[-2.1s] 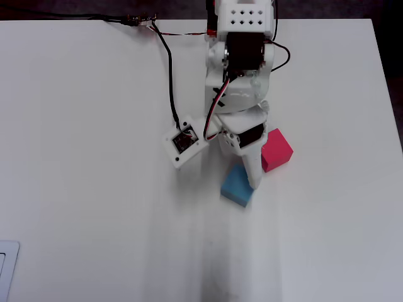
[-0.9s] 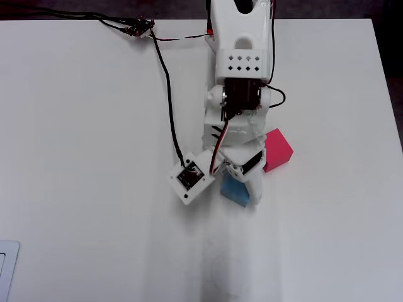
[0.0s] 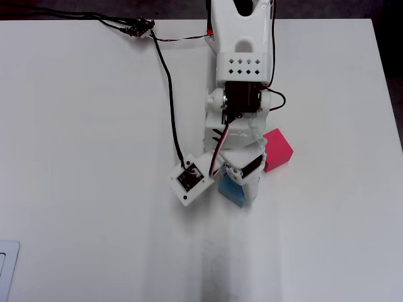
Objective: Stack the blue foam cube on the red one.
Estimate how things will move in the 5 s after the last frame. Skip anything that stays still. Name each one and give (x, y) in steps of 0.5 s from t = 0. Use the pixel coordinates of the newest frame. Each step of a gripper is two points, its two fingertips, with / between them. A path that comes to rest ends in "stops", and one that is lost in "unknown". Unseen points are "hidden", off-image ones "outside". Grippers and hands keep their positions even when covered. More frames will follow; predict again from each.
blue foam cube: (236, 186) (248, 171) (260, 155) (270, 142) (275, 131) (277, 127) (274, 134) (272, 138) stops
gripper: (233, 182)/(239, 190) (237, 185)/(243, 193) (249, 163)/(252, 172) (264, 129)/(268, 136) (273, 110)/(277, 116) (270, 121)/(273, 129) (268, 129)/(270, 137) (267, 132)/(270, 140) (266, 132)/(270, 144) (267, 134)/(273, 152) (268, 126)/(274, 145)

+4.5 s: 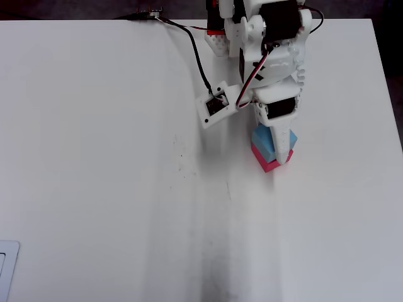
gripper: (267, 134)/(273, 152) (268, 126)/(274, 145) (270, 104)/(276, 118) (261, 86)/(262, 91) (255, 91)/(255, 94) (248, 88)/(248, 89) (248, 89)/(247, 89) (246, 91)/(245, 91) (244, 97)/(243, 98) (244, 105)/(242, 105) (241, 111)/(240, 112)

